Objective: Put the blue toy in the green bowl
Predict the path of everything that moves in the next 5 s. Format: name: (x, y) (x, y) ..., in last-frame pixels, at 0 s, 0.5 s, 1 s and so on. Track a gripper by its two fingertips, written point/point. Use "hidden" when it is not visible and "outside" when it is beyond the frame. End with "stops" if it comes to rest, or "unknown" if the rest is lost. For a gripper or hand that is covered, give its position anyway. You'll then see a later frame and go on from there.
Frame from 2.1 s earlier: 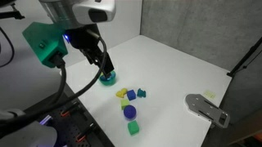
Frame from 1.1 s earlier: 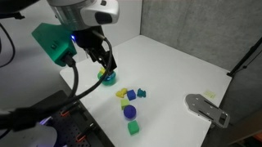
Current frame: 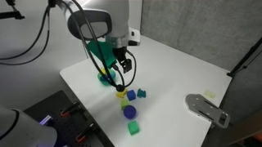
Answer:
teal-blue toy elephant: (141, 93) (141, 93) (141, 93) (141, 93) (141, 93) (141, 93) (141, 93) (141, 93) (139, 91) (129, 81) (120, 72)
gripper: (124, 72)/(114, 62) (136, 82)/(127, 71) (143, 87)/(135, 78) (145, 88)/(138, 79) (143, 93)/(136, 85) (143, 95)/(136, 88) (145, 96)/(136, 89) (145, 96)/(138, 92) (147, 92)/(142, 89) (141, 81)/(137, 78) (125, 71)/(120, 69)

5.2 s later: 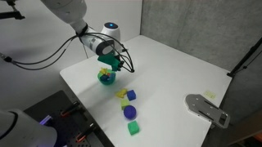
teal-blue toy elephant: (116, 68) (109, 71) (105, 74) stops
gripper: (118, 69)/(113, 67) (110, 70)/(105, 68) (107, 74)/(101, 72) (105, 74)/(100, 72) (108, 73)/(102, 71) (112, 72)/(102, 69) (117, 70)/(107, 67) (128, 72)/(118, 67) (135, 78)/(125, 72) (129, 79)/(122, 71) (122, 73)/(114, 65)

